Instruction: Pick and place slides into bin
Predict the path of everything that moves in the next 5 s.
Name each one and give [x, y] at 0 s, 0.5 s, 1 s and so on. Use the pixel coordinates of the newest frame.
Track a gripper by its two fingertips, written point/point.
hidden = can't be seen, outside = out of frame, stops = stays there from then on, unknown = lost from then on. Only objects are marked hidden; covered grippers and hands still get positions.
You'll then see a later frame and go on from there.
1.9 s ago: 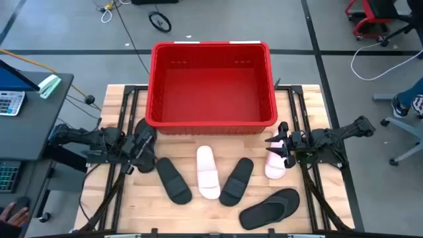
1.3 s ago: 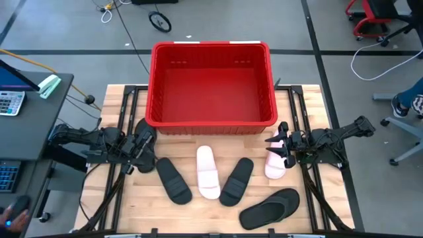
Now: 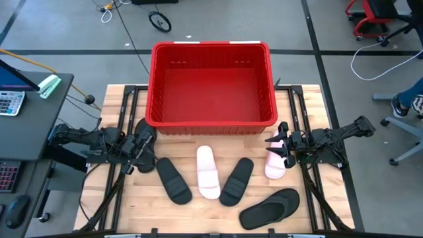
robot's left gripper: [158, 161]/[154, 167] [158, 161]/[154, 167] [158, 160]/[154, 167] [158, 159]/[155, 165] [144, 150]/[137, 156] [143, 149]/[135, 154] [147, 127]/[144, 131] [149, 108]/[149, 114] [151, 102]/[151, 109] [158, 105]/[158, 111] [164, 109]/[164, 115]
robot's right gripper: [266, 148]/[265, 141] [266, 148]/[265, 141] [266, 148]/[265, 141] [266, 148]/[265, 141] [267, 146]/[266, 139] [267, 146]/[266, 138] [292, 126]/[289, 118] [285, 125]/[281, 114] [249, 149]/[245, 139] [275, 183]/[276, 176] [276, 183]/[280, 176]

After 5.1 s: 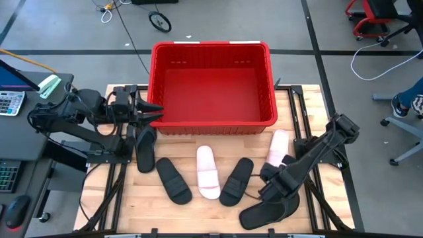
pink slide sandal: [277, 155] [277, 155] [277, 154] [280, 149] [281, 145] [274, 153] [252, 182] [233, 91] [239, 76] [246, 80] [249, 82]
robot's right gripper: [278, 180]/[281, 174] [279, 170]/[283, 164] [275, 169]/[279, 163] [278, 159]/[282, 153] [279, 154]/[279, 154] [275, 163]/[275, 163] [259, 186]/[259, 186] [251, 96]/[251, 96] [253, 70]/[253, 70] [255, 77]/[255, 77] [255, 78]/[257, 76]

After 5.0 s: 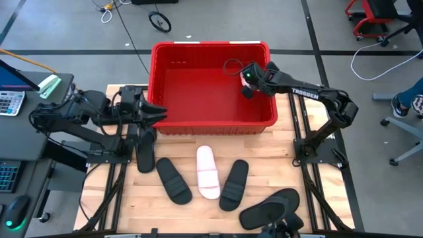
pink slide sandal: [249, 82] [248, 84] [246, 94] stops
pink slide sandal: [208, 172] [208, 172] [208, 172] [208, 172] [208, 171] [208, 171] [208, 171] [208, 170] [210, 166] [211, 162] [211, 160]
robot's left gripper: [168, 110]/[168, 116] [178, 115]/[178, 121] [186, 129]/[186, 134] [195, 176]/[194, 181] [206, 185]/[206, 194] [205, 182]/[205, 190] [206, 177]/[207, 185] [206, 179]/[206, 187] [207, 178]/[208, 185] [206, 169]/[207, 176] [198, 170]/[200, 177]
robot's right gripper: [255, 78]/[257, 76] [247, 86]/[252, 82] [239, 95]/[243, 90] [248, 116]/[249, 109] [247, 146]/[247, 139] [243, 159]/[243, 151] [241, 161]/[241, 153] [241, 161]/[241, 153] stops

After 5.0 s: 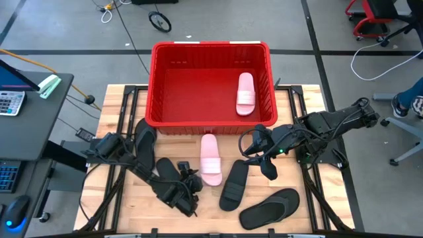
pink slide sandal: [211, 160] [211, 160] [210, 160] [210, 162] [211, 171] [213, 163] [218, 96] [227, 75] [230, 84] [228, 85] [227, 87]
robot's left gripper: [198, 170]/[200, 177] [205, 166]/[207, 173] [207, 166]/[209, 173] [209, 170]/[209, 171] [211, 174]/[211, 175] [202, 163]/[202, 163] [216, 85]/[216, 85] [227, 63]/[227, 63] [234, 82]/[234, 82] [223, 86]/[223, 87] [225, 84]/[227, 90]
robot's right gripper: [243, 164]/[242, 156] [243, 164]/[242, 156] [243, 164]/[242, 156] [243, 164]/[242, 156] [243, 164]/[242, 155] [254, 183]/[254, 176] [251, 161]/[252, 153] [263, 112]/[267, 106] [275, 101]/[279, 96] stops

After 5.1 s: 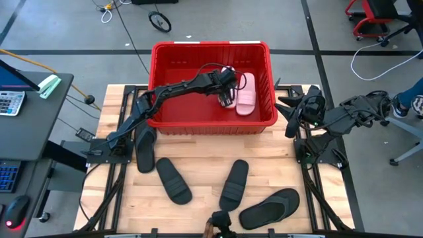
black slide sandal: [234, 185] [234, 185] [234, 185] [234, 186] [234, 186] [232, 190] [230, 193] [229, 182] [226, 138] [220, 76] [205, 89]
robot's left gripper: [224, 85]/[227, 93] [229, 84]/[233, 95] [211, 115]/[216, 125] [202, 170]/[203, 181] [199, 174]/[202, 185] [200, 174]/[202, 184] [199, 174]/[201, 184] [198, 173]/[200, 183] [200, 169]/[202, 179] [208, 139]/[213, 147] [210, 129]/[215, 136]
robot's right gripper: [274, 104]/[278, 98] [264, 122]/[266, 116] [251, 175]/[253, 169] [240, 194]/[242, 187] [234, 189]/[235, 181] [235, 196]/[236, 190] [231, 196]/[231, 195] [229, 192]/[229, 192] [246, 109]/[246, 109] [223, 74]/[223, 74] [205, 85]/[205, 85]

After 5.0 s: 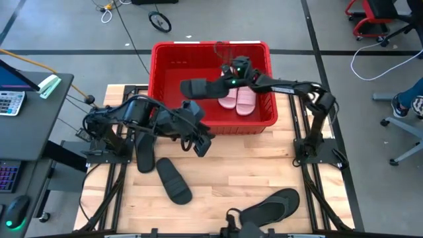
black slide sandal: [205, 89] [190, 93] [199, 84] [204, 83] [208, 87] stops
robot's left gripper: [210, 129]/[215, 136] [209, 129]/[214, 136] [207, 133]/[212, 140] [207, 136]/[212, 143] [207, 136]/[212, 143] [206, 136]/[211, 143] [191, 171]/[196, 179] [188, 200]/[193, 207] [188, 202]/[190, 207] [186, 203]/[189, 210] [184, 201]/[190, 209]
robot's right gripper: [205, 85]/[205, 85] [192, 89]/[192, 89] [200, 81]/[200, 81] [209, 86]/[209, 86] [212, 86]/[212, 84] [212, 95]/[212, 90] [224, 115]/[223, 110] [260, 135]/[255, 129] [271, 150]/[266, 144] [272, 165]/[267, 159] [281, 178]/[274, 172]

